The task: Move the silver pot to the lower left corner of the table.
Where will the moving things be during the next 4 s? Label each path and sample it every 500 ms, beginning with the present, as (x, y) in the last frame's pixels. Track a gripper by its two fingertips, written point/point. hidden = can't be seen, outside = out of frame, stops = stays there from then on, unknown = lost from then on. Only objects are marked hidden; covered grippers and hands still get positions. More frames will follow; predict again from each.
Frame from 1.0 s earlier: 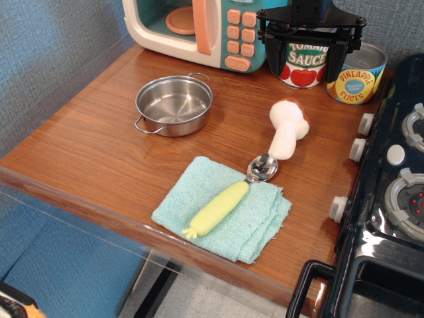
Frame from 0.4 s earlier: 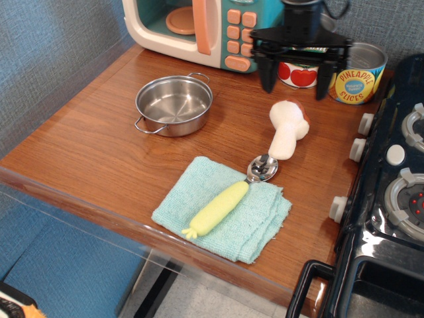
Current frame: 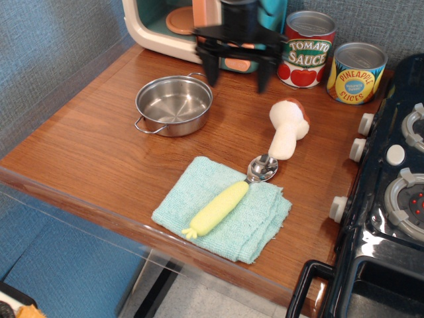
silver pot: (174, 105) (174, 105) (174, 105) (175, 106) (161, 104) (126, 105) (56, 122) (52, 130) (53, 132)
black robot gripper: (212, 87)/(260, 93) (184, 92)/(229, 99) (183, 114)/(225, 121) (193, 120)/(218, 125) (189, 116)/(200, 121) (155, 109)/(165, 114) (86, 123)/(99, 128) (83, 134)/(95, 139) (83, 137)/(97, 142)

